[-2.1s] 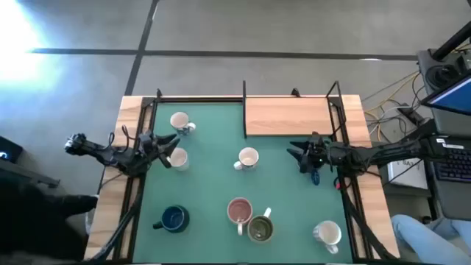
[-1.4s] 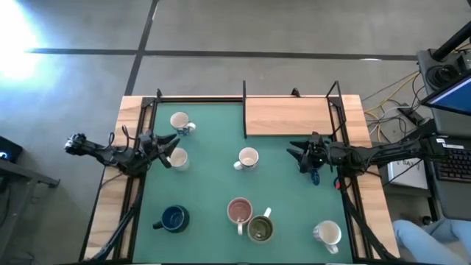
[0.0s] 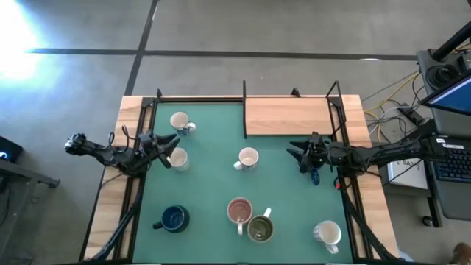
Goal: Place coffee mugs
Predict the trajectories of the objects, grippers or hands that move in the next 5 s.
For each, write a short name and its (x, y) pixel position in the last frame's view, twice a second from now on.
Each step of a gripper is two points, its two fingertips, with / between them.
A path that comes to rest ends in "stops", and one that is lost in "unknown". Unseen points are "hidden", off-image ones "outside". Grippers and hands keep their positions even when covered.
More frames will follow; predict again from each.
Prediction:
robot's right gripper: (286, 149)/(289, 143) (286, 149)/(289, 143) (286, 149)/(289, 143) (286, 149)/(289, 143) (286, 149)/(289, 143) (286, 149)/(289, 143) (286, 149)/(290, 142) (288, 141)/(292, 135) (290, 137)/(294, 132) (288, 139)/(293, 134) (297, 148)/(303, 145)

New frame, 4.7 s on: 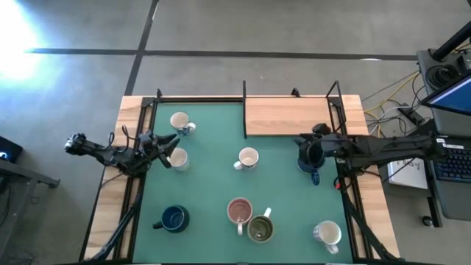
navy blue mug: (310, 164) (310, 164) (310, 164) (310, 164) (309, 161) (306, 155) (304, 148) (302, 138) (300, 128) (297, 123) (295, 122)
robot's right gripper: (294, 140)/(299, 136) (296, 155)/(302, 153) (298, 166)/(305, 164) (299, 170)/(305, 167) (304, 170)/(306, 169) (302, 170)/(302, 169) (298, 153)/(298, 153) (295, 142)/(295, 141) (291, 132)/(291, 131) (291, 128)/(291, 127) (285, 124)/(288, 120)

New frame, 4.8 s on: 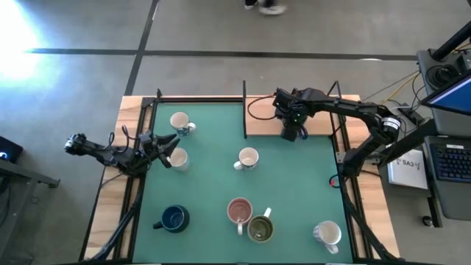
robot's right gripper: (289, 127)/(290, 123) (283, 121)/(287, 118) (281, 119)/(283, 118) (291, 121)/(292, 121) (291, 124)/(291, 123) (288, 125)/(288, 124) (288, 125)/(288, 124) (288, 126)/(288, 126) (286, 125)/(287, 121) (277, 118)/(280, 115) (275, 116)/(276, 115)

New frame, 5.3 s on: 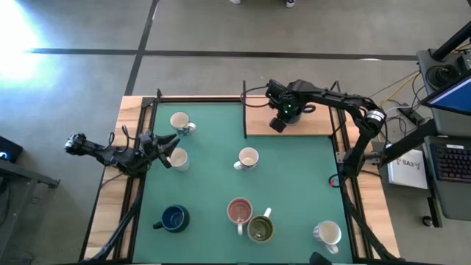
navy blue mug: (293, 113) (305, 113) (310, 112) (314, 111) (318, 110) (319, 111) (318, 110) (315, 105) (319, 105) stops
robot's right gripper: (283, 120)/(284, 119) (296, 122)/(296, 121) (301, 118)/(302, 118) (306, 115)/(307, 114) (309, 115)/(309, 115) (308, 116)/(311, 114) (301, 109)/(306, 107) (305, 107)/(306, 107) (309, 107)/(310, 107) stops

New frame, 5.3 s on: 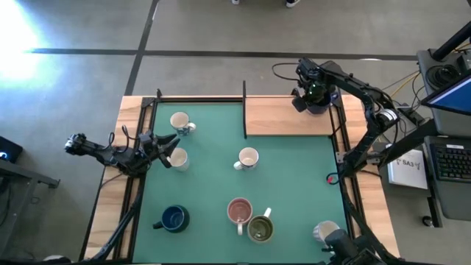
white faceted mug: (327, 234) (327, 234) (327, 234) (327, 234) (327, 234) (327, 234) (327, 234) hidden hidden hidden (307, 157)
robot's right gripper: (309, 105)/(310, 105) (311, 104)/(315, 102) (308, 107)/(313, 105) (301, 147)/(304, 144) (304, 183)/(308, 179) (306, 220)/(314, 217) (313, 236)/(321, 235) (313, 238)/(320, 236) (319, 229)/(319, 229) (307, 206)/(307, 206) (299, 166)/(300, 166)

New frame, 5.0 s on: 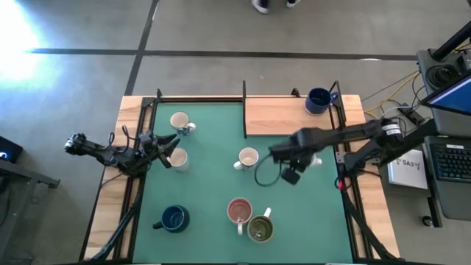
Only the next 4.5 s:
white faceted mug: (307, 157) (316, 133) (321, 121) (323, 118) (325, 118) stops
robot's right gripper: (299, 166)/(300, 166) (307, 139)/(307, 138) (313, 129)/(313, 129) (318, 123)/(318, 123) (320, 122)/(320, 122) (319, 126)/(319, 126) stops

